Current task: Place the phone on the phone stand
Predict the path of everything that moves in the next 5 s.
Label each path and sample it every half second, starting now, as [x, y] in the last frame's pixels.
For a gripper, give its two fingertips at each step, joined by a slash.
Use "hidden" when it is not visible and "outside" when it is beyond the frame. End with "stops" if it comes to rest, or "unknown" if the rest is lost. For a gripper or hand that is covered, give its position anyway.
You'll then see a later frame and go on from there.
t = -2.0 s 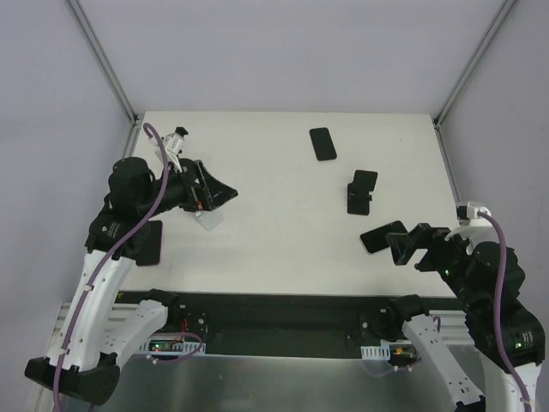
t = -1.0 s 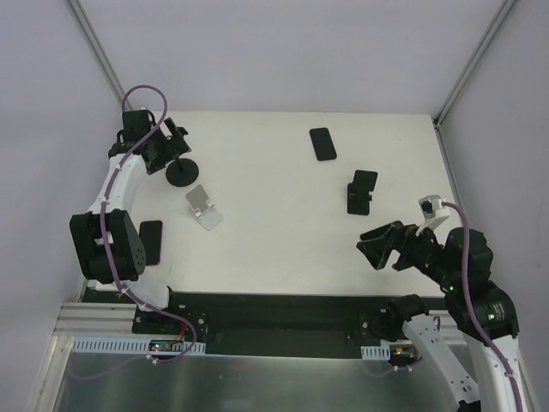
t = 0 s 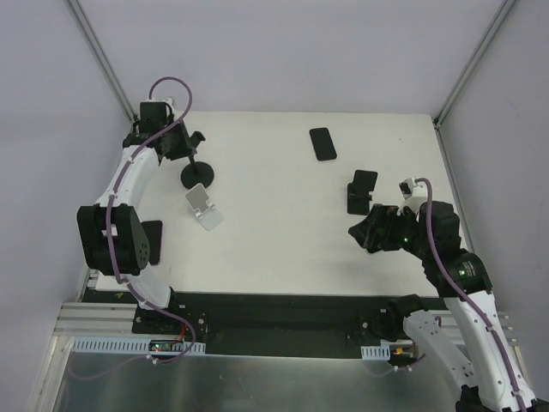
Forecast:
black round-base phone stand: [197, 165] [253, 200] [263, 224] stops
robot's left gripper: [191, 151]/[196, 149] [250, 173]/[255, 174] [257, 211]/[261, 215] [241, 194]/[261, 212] [222, 183]/[248, 198] [220, 182]/[247, 196] [220, 182]/[247, 197] [222, 184]/[248, 200] [229, 189]/[254, 208] [238, 194]/[261, 215] [238, 194]/[262, 215]
robot's right gripper: [350, 229]/[376, 229] [333, 233]/[358, 229] [292, 230]/[315, 221] [268, 202]/[287, 213] [261, 199]/[272, 212] [264, 203]/[267, 211] [263, 200]/[267, 213] [313, 211]/[333, 229] [385, 231]/[405, 255] [378, 227]/[397, 249] [376, 227]/[390, 249]

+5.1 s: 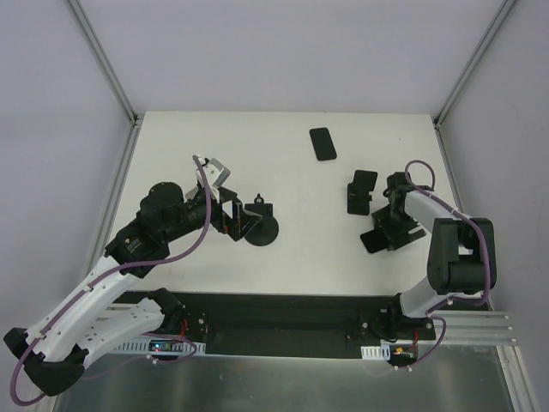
black phone with pale edge: [383, 237] [377, 230] [369, 223] [345, 226] [318, 237] [315, 241] [308, 252] [299, 255] [292, 250] [254, 235] [193, 220]
robot's left gripper: [238, 194]/[262, 215] [239, 194]/[262, 215] [245, 197]/[268, 216] [293, 207]/[310, 216] [314, 219]/[320, 221] [320, 228]/[321, 228] [313, 241]/[313, 242] [304, 246]/[304, 247] [307, 233]/[307, 236] [254, 197]/[255, 198] [190, 200]/[192, 201]
robot's right gripper: [378, 229]/[390, 249] [379, 232]/[391, 249] [371, 223]/[391, 234] [327, 232]/[348, 228] [306, 243]/[326, 232] [313, 256]/[338, 236] [310, 274]/[314, 265] [293, 274]/[293, 272] [285, 264]/[286, 263] [286, 250]/[308, 236] [267, 214]/[285, 211]

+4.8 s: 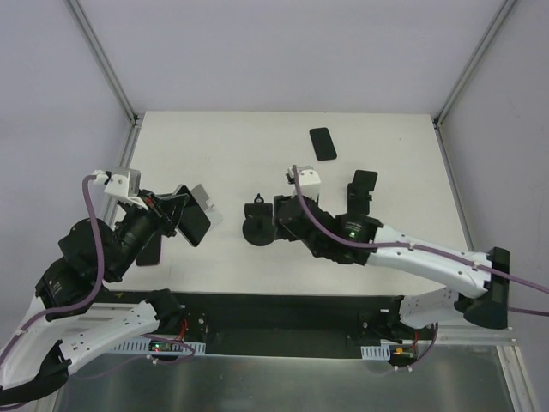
black round-base phone stand: [261, 223] [261, 223] [261, 223] [268, 242] [274, 249] [274, 251] [273, 250] [273, 247] [274, 242] hidden [278, 247]
black phone with pale edge: [191, 215] [196, 230] [207, 238] [244, 248] [295, 248] [303, 236] [292, 233] [284, 234] [277, 236] [274, 230] [277, 223]
robot's left gripper: [186, 192]/[187, 193] [195, 208]/[197, 208] [213, 215]/[214, 216] [252, 228]/[253, 230] [307, 237]/[307, 239] [314, 225]/[313, 227] [297, 215]/[297, 216] [298, 229]/[298, 230] [285, 220]/[285, 221] [276, 217]/[277, 218] [277, 203]/[278, 204]
robot's right gripper: [275, 219]/[293, 216] [267, 214]/[281, 211] [271, 210]/[277, 208] [286, 222]/[287, 222] [293, 229]/[294, 228] [291, 232]/[292, 231] [289, 227]/[290, 227] [286, 232]/[286, 231] [288, 227]/[289, 226] [289, 232]/[291, 231] [283, 243]/[294, 240]

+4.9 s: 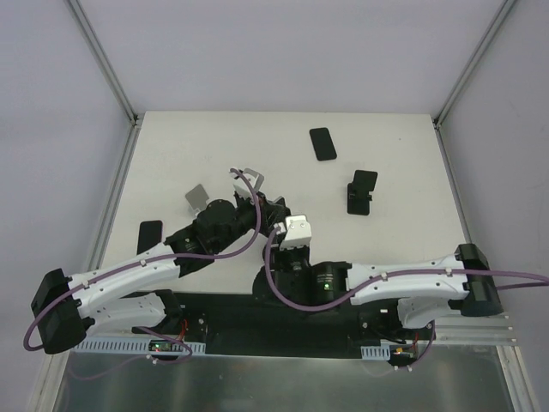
black round-base phone stand: [278, 245] [276, 257] [281, 257] [282, 258] [282, 258] [282, 258] [282, 258] [282, 258] [294, 247] [382, 236] [437, 246]
black phone with pale edge: [276, 218] [279, 244] [285, 252] [282, 250] hidden hidden hidden hidden hidden hidden [480, 228]
robot's left gripper: [278, 203]/[279, 204] [286, 226]/[287, 227] [295, 241]/[296, 243] [290, 230]/[297, 252] [240, 203]/[262, 222] [208, 202]/[237, 220] [210, 208]/[239, 225] [209, 208]/[238, 225] [208, 208]/[237, 226] [211, 210]/[238, 228] [220, 214]/[247, 233]
robot's right gripper: [282, 236]/[284, 236] [294, 250]/[314, 235] [296, 266]/[310, 247] [297, 265]/[320, 246] [275, 253]/[306, 240] [262, 241]/[297, 235] [268, 236]/[302, 233] [270, 237]/[297, 235] [277, 227]/[305, 226] [390, 199]/[415, 213] [464, 210]/[481, 232]

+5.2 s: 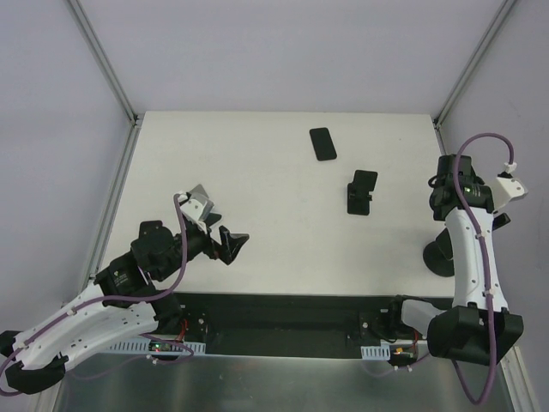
black phone with pale edge: [480, 228] [476, 225] [459, 224] hidden [459, 224] stops
black folding phone stand: [361, 192] [361, 192] [361, 192] [361, 192] [361, 192] [359, 194] [355, 197] [352, 203] [357, 210] [365, 212] [385, 206]
robot's left gripper: [222, 215]/[248, 234] [222, 216]/[248, 234] [222, 214]/[249, 231] [227, 209]/[255, 224] [241, 206]/[267, 216] [239, 201]/[266, 209] [227, 196]/[255, 206] [222, 201]/[250, 213] [229, 196]/[256, 212] [232, 198]/[257, 214] [233, 200]/[257, 217]
robot's right gripper: [467, 213]/[482, 236] [469, 206]/[481, 229] [462, 198]/[486, 225] [423, 170]/[458, 182] [361, 182]/[388, 186] [351, 176]/[378, 180] [350, 176]/[375, 179] [344, 186]/[366, 188] [348, 193]/[378, 194] [352, 202]/[373, 202] [386, 180]/[402, 193]

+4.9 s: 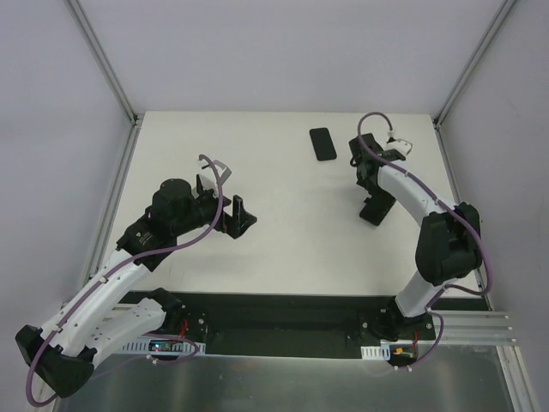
black folding phone stand: [379, 204] [409, 211] [410, 208] [411, 205] stops
black phone: [323, 143] [323, 143] [323, 143] [323, 143] [323, 143] [323, 143] [323, 143] [323, 143] [324, 143] [327, 165] [331, 195]
robot's right gripper: [375, 186]/[394, 196] [409, 193]/[421, 208] [413, 187]/[425, 203] [408, 185]/[430, 202] [369, 139]/[399, 142] [321, 146]/[346, 147] [313, 147]/[337, 145] [314, 153]/[337, 151] [320, 154]/[338, 153] [327, 186]/[346, 184] [324, 210]/[351, 208]

